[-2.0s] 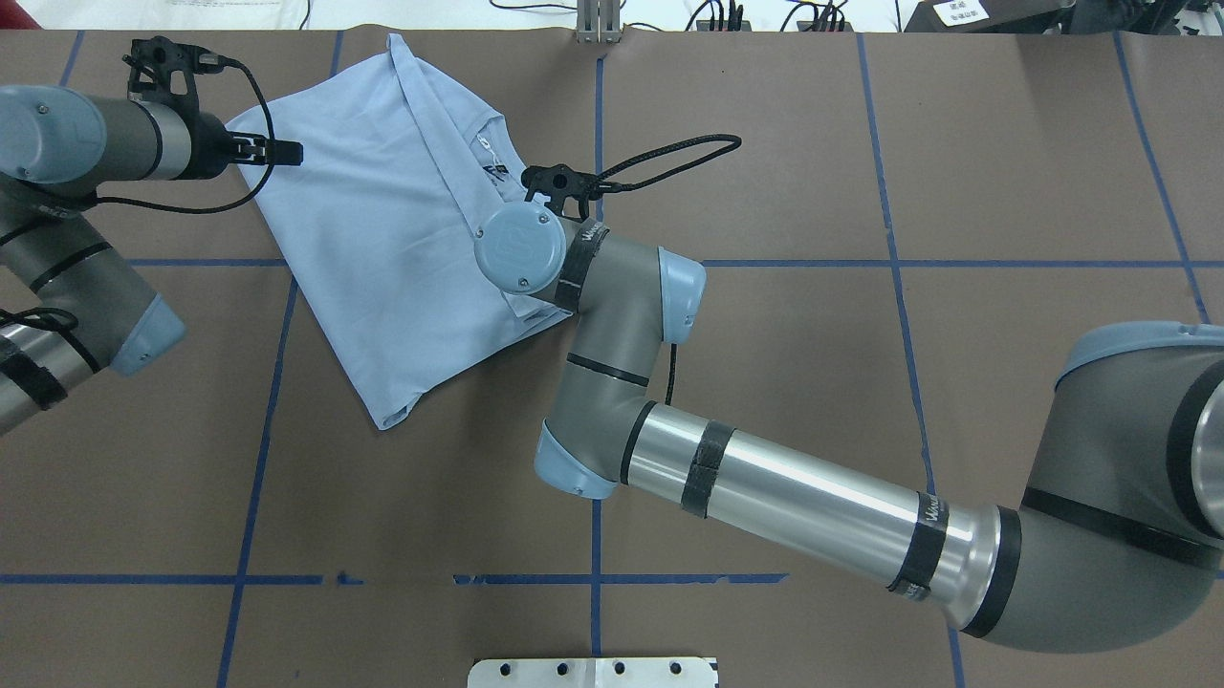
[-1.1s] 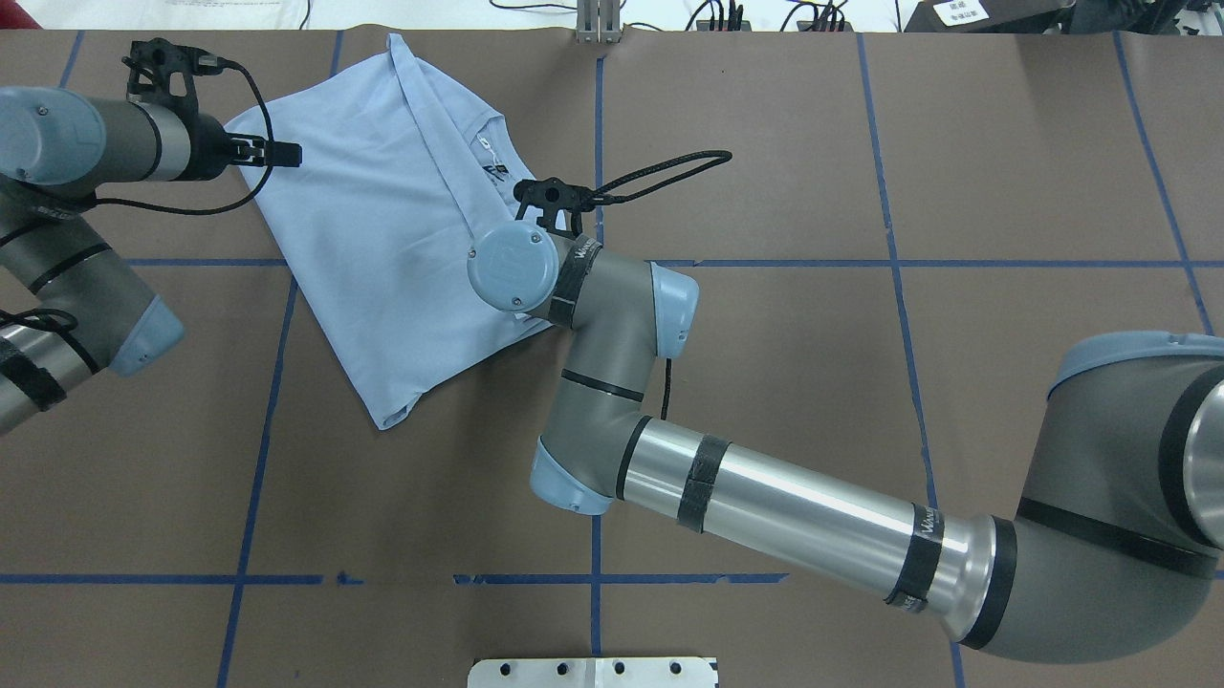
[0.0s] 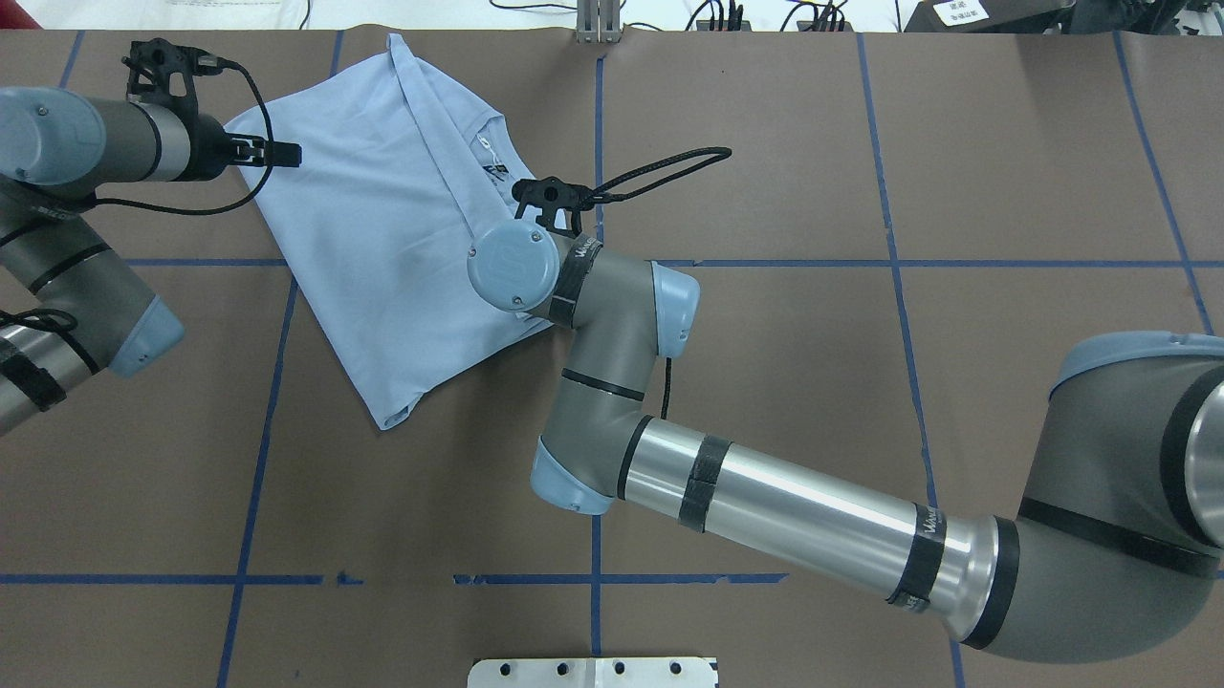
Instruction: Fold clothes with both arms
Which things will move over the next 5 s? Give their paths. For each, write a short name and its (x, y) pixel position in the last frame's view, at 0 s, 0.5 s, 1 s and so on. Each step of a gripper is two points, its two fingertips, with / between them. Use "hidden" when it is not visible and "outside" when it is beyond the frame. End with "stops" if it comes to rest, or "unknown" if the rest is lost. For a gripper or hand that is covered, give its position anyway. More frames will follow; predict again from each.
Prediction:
light blue shirt: (398, 226) (433, 245) (499, 290) (551, 337) (572, 374) (579, 388) stops
robot's right gripper: (567, 283)/(567, 283) (606, 294)/(607, 294) (677, 371)/(678, 371) (715, 477)/(716, 477) (698, 530)/(699, 530) (673, 525)/(713, 521) (633, 534)/(706, 510) (638, 536)/(694, 505) (639, 540)/(690, 504) (633, 549)/(682, 511) (629, 555)/(674, 519)

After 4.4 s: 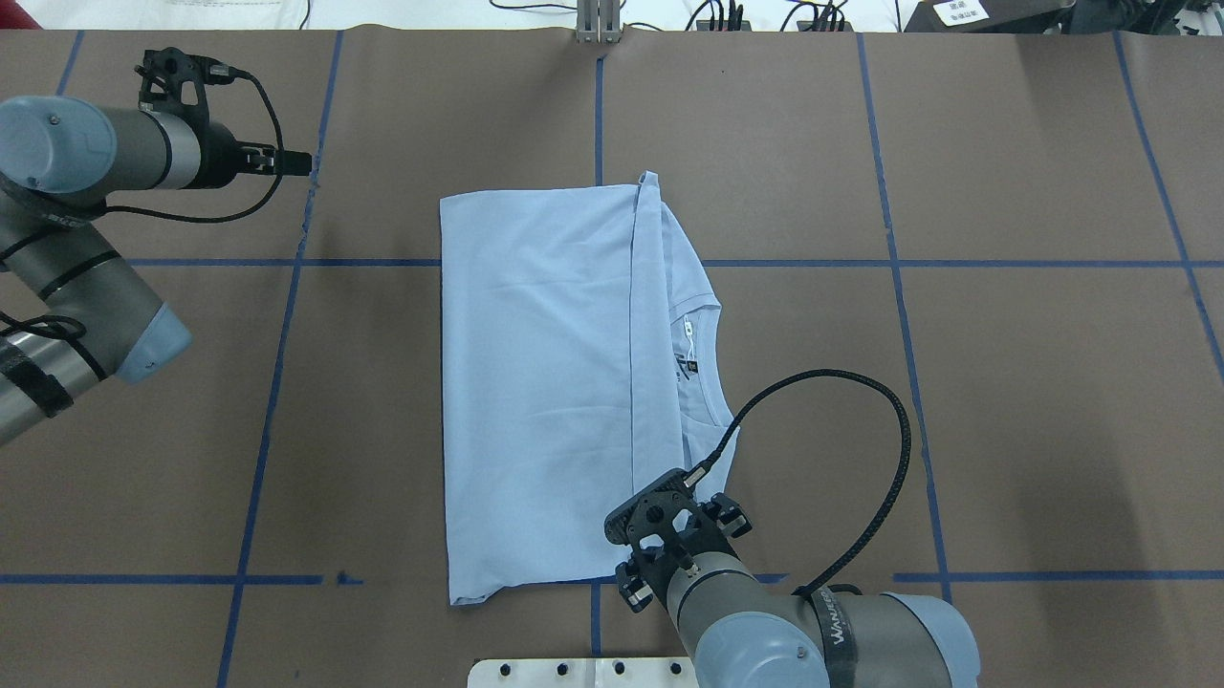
robot's right gripper: (636, 546)/(686, 509) (628, 556)/(676, 519) (631, 542)/(655, 523) (632, 537)/(651, 523) (629, 540)/(648, 526) (623, 550)/(646, 532) (626, 552)/(648, 536) (633, 550)/(650, 537) (643, 538)/(644, 537) (661, 503)/(662, 503) (723, 516)/(724, 516)

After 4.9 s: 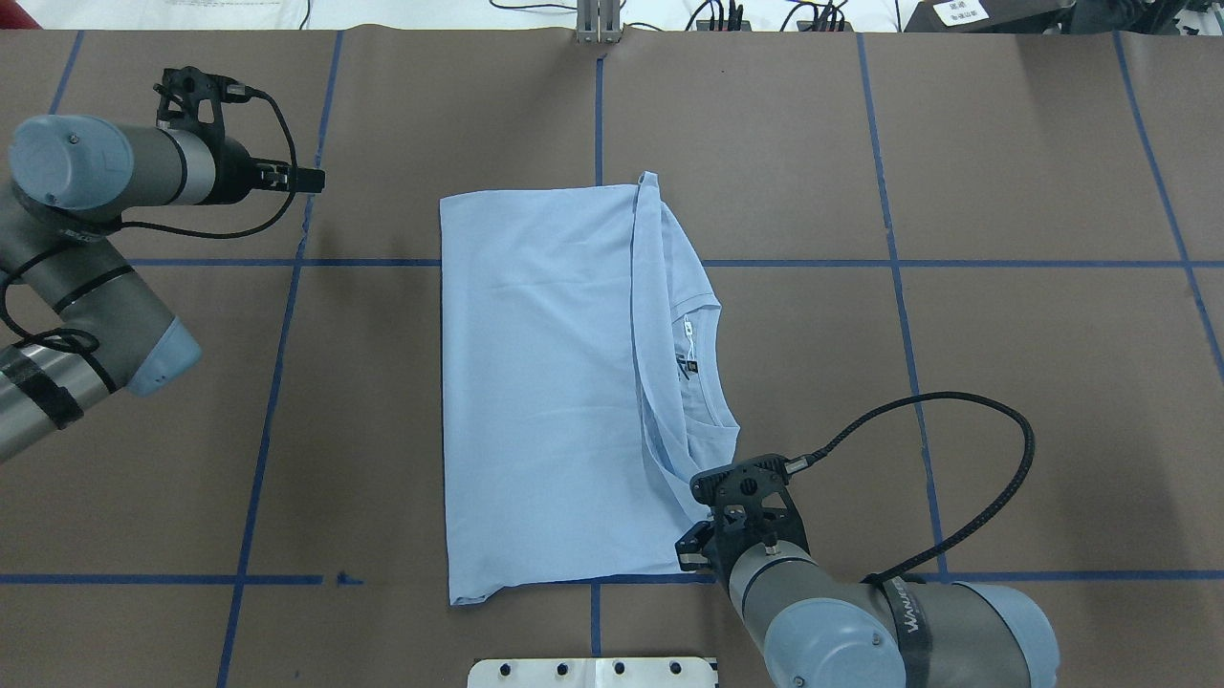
robot's left gripper: (261, 169)/(322, 180) (262, 169)/(323, 180) (263, 170)/(324, 181) (268, 170)/(329, 180) (305, 199)/(364, 197) (333, 337)/(391, 324) (377, 463)/(429, 438) (417, 529)/(456, 508) (432, 582)/(475, 560) (441, 605)/(485, 584) (449, 606)/(488, 588)
robot's right gripper: (716, 512)/(717, 511) (738, 538)/(740, 538) (734, 549)/(737, 549) (682, 512)/(735, 513) (656, 456)/(728, 471) (665, 439)/(728, 464) (688, 406)/(747, 438) (694, 393)/(752, 428) stops

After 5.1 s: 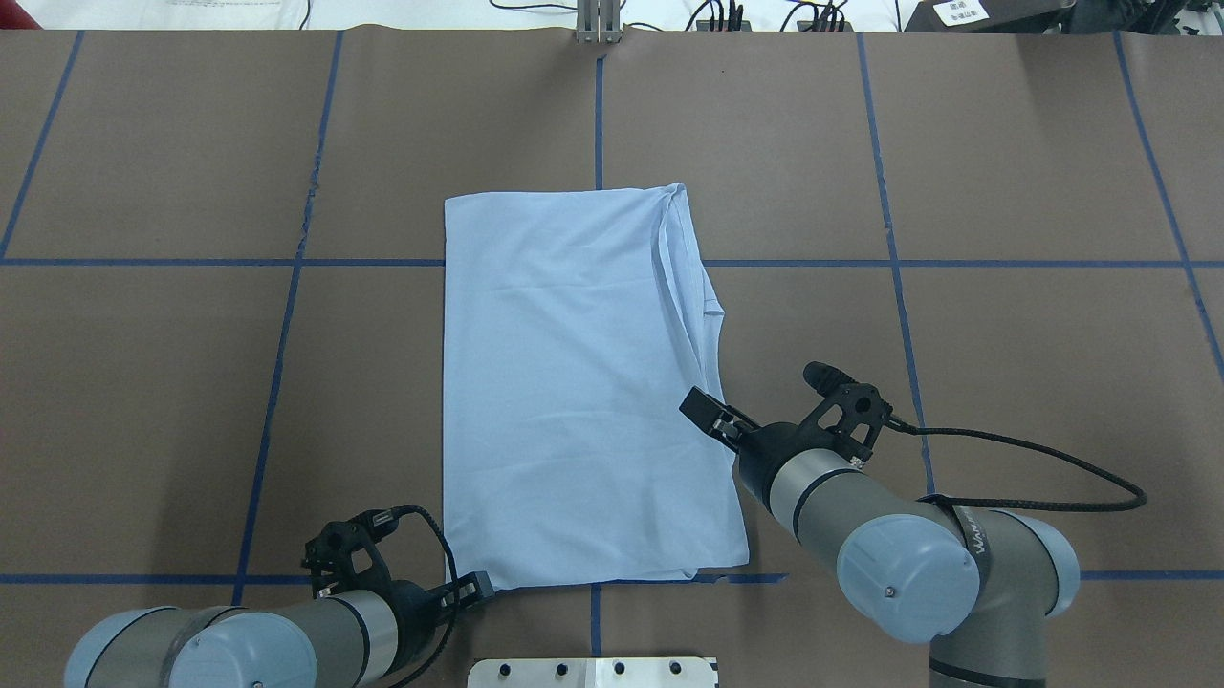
robot's left gripper: (449, 607)/(488, 588) (453, 604)/(489, 587) (476, 590)/(477, 589) (475, 588)/(476, 587) (474, 585)/(475, 585) (475, 585)/(476, 584) (476, 584)/(477, 584) (476, 584)/(477, 584) (476, 583)/(477, 583) (479, 576)/(480, 576) (465, 585)/(466, 584)
robot's right gripper: (693, 395)/(751, 430) (693, 396)/(751, 430) (685, 403)/(739, 437) (669, 454)/(716, 490) (678, 514)/(725, 548) (672, 539)/(720, 573) (665, 540)/(710, 573) (663, 533)/(692, 558) (675, 540)/(680, 543) (668, 518)/(672, 522) (676, 514)/(681, 518)

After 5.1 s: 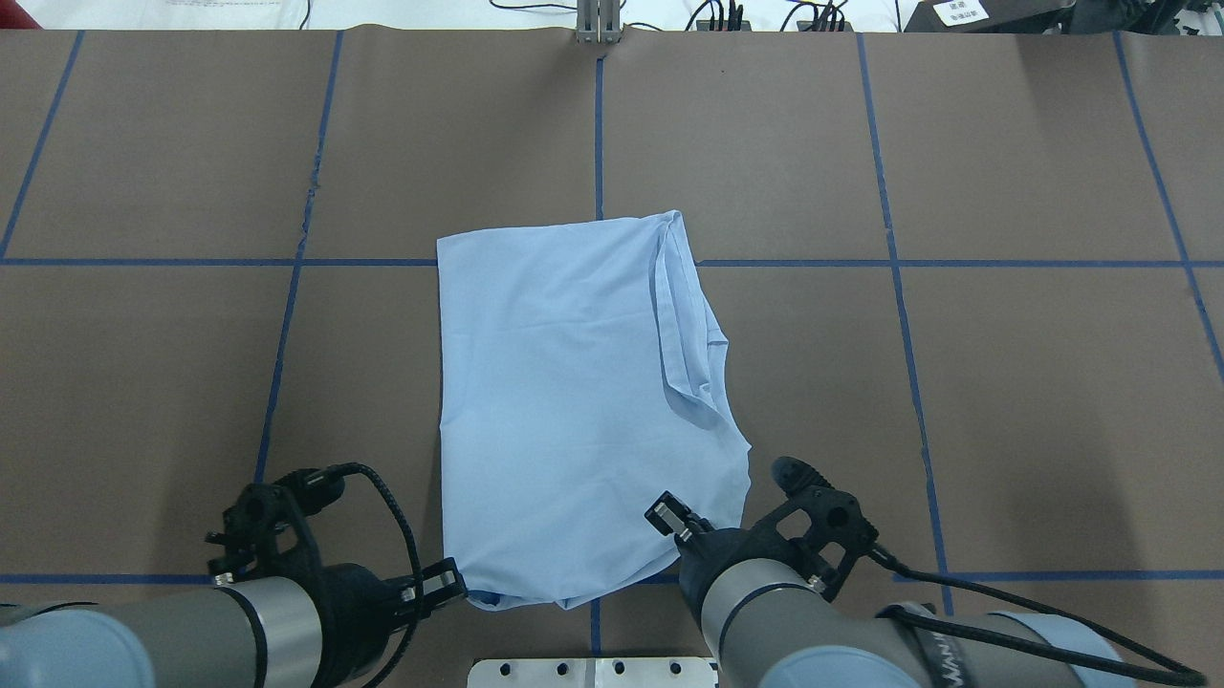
light blue shirt: (583, 411) (583, 437) (578, 413) (575, 399) (574, 396) (572, 388) (571, 379) stops
robot's left gripper: (460, 586)/(461, 586) (420, 556)/(421, 556) (445, 437)/(447, 437) (441, 361)/(442, 361) (446, 333)/(447, 333) (452, 299)/(453, 298) (459, 286)/(461, 286) (443, 280)/(483, 275) (419, 278)/(487, 272) stops
robot's right gripper: (682, 516)/(687, 521) (705, 513)/(711, 518) (676, 398)/(681, 402) (645, 326)/(650, 330) (635, 317)/(639, 320) (639, 311)/(643, 314) (638, 308)/(646, 314) (621, 290)/(663, 313) (603, 314)/(671, 328) (639, 298)/(706, 302) (701, 226)/(767, 224)

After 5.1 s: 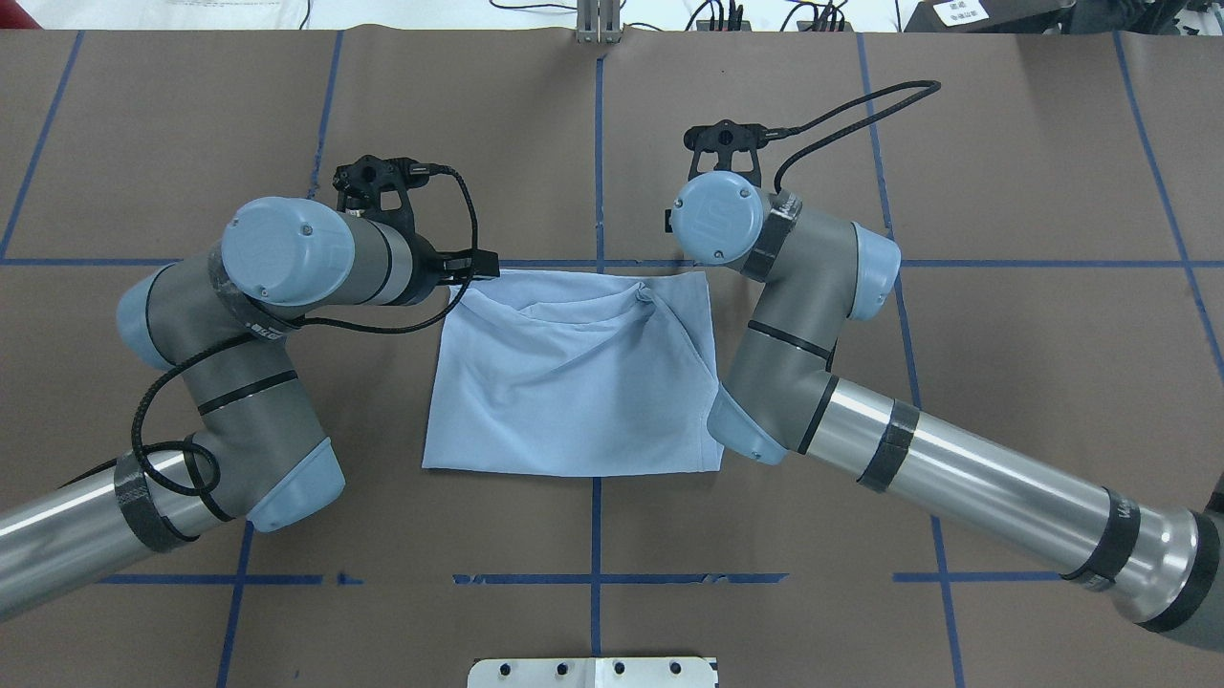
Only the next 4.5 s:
light blue shirt: (574, 375) (574, 375) (574, 375) (574, 375) (574, 375) (574, 375) (574, 374) (574, 373) (590, 361) (600, 353)
robot's right gripper: (696, 223)/(762, 223) (637, 239)/(705, 248) (645, 282)/(683, 285) (644, 292)/(676, 295) (646, 298)/(679, 298) (637, 305)/(670, 301) (642, 309)/(671, 302) (649, 304)/(663, 300) (678, 265)/(678, 265) (704, 269)/(708, 268)

